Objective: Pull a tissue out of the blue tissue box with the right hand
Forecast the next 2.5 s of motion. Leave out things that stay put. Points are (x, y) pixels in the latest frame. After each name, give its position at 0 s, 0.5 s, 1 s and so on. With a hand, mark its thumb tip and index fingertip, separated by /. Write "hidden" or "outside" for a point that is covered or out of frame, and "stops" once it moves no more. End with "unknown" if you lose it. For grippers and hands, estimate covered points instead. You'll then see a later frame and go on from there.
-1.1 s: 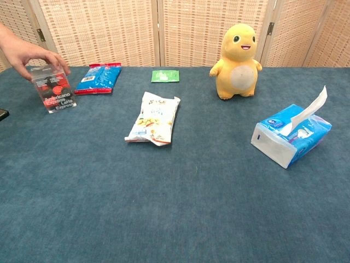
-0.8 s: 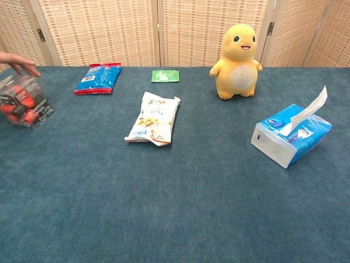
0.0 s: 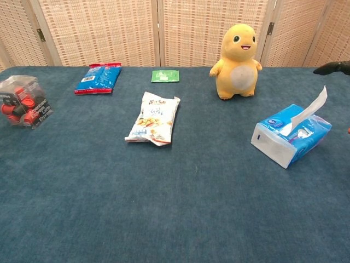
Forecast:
white tissue: (306, 113) (306, 113) (304, 109) (310, 76) (321, 124) (328, 167)
right robot hand: (348, 130)/(314, 72) (311, 134)/(294, 99) (307, 113)/(304, 100) (318, 59)/(316, 45) outside outside

